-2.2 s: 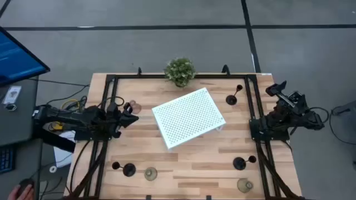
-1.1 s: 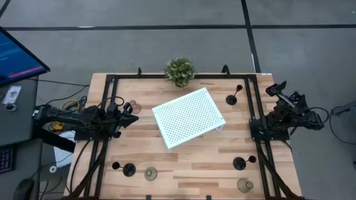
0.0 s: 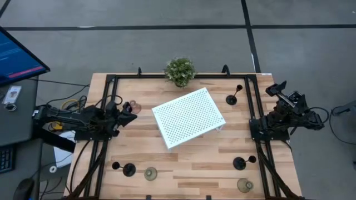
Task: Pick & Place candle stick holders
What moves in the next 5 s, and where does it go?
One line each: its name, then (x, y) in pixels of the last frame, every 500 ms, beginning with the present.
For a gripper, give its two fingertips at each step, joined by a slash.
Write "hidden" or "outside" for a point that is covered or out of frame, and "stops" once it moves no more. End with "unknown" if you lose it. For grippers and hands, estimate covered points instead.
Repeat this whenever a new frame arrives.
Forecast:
left gripper: (137, 117)/(137, 116) (126, 103)/(124, 101) (123, 98)/(121, 95) (122, 94)/(121, 93) (122, 93)/(121, 92) (122, 92)/(120, 91) stops
right gripper: (285, 82)/(286, 81) (280, 78)/(282, 76) (263, 76)/(265, 72) (260, 81)/(260, 69) (250, 77)/(261, 68) (246, 83)/(259, 73) (244, 92)/(255, 81) (239, 99)/(248, 88) (236, 100)/(244, 89) (235, 97)/(245, 89) (234, 95)/(245, 90)

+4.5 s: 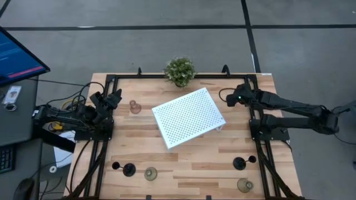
black metal candlestick holder: (234, 96) (234, 96) (234, 96) (234, 96) (234, 96) (234, 96) (234, 96) (234, 96) (233, 96) (232, 88) (227, 83)
right gripper: (235, 97)/(245, 89) (234, 95)/(245, 90) (234, 93)/(245, 90) (234, 91)/(246, 89) (241, 93)/(251, 88) (241, 97)/(251, 90) (237, 101)/(247, 93) (234, 97)/(243, 91) (233, 92)/(240, 92) (233, 85)/(237, 86) (228, 79)/(232, 79)

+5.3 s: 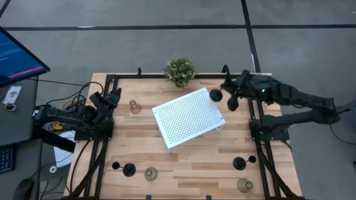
black metal candlestick holder: (219, 91) (217, 101) (215, 110) (216, 113) (217, 115) stops
left gripper: (122, 88)/(120, 88) (122, 88)/(120, 88) (122, 88)/(120, 88) (122, 88)/(120, 88) (122, 88)/(120, 88) (122, 88)/(120, 88) (122, 88)/(120, 88) (121, 89)/(120, 88) (125, 90)/(123, 88) (142, 92)/(138, 85) (142, 91)/(136, 87)
right gripper: (220, 86)/(224, 84) (218, 97)/(221, 94) (215, 106)/(219, 104) (216, 110)/(219, 108) (217, 112)/(220, 109) (215, 112)/(218, 109) (213, 114)/(216, 111) (212, 116)/(215, 109) (211, 117)/(215, 107) (212, 116)/(216, 104) (215, 114)/(219, 102)

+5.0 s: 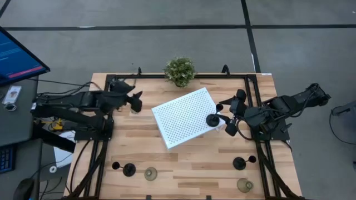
left gripper: (142, 91)/(136, 87) (140, 98)/(131, 92) (135, 103)/(126, 97) (136, 107)/(125, 102) (137, 110)/(126, 105) (136, 110)/(125, 105) (137, 107)/(127, 104) (137, 106)/(130, 104) (139, 106)/(132, 104) (141, 104)/(134, 102) (142, 102)/(136, 99)

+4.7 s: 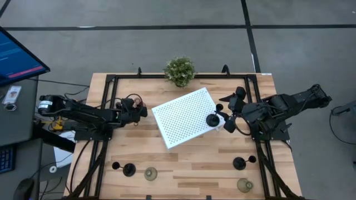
pink glass candlestick holder: (140, 105) (141, 104) (142, 104) (148, 99) (155, 94) (164, 90) (181, 91) (193, 93) (185, 100) stops
left gripper: (142, 103)/(135, 101) (142, 101)/(136, 99) (142, 99)/(137, 97) (148, 95)/(143, 92) (155, 92)/(150, 87) (163, 88)/(158, 83) (183, 89)/(178, 84) (197, 91)/(192, 85) (189, 98)/(187, 93) stops

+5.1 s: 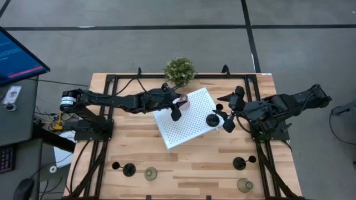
left gripper: (188, 101)/(185, 95) (188, 102)/(185, 95) (188, 104)/(185, 95) (184, 106)/(181, 96) (174, 109)/(172, 97) (153, 124)/(154, 114) (137, 132)/(138, 117) (120, 146)/(124, 132) (106, 158)/(112, 149) (101, 165)/(109, 158) (101, 171)/(110, 163)

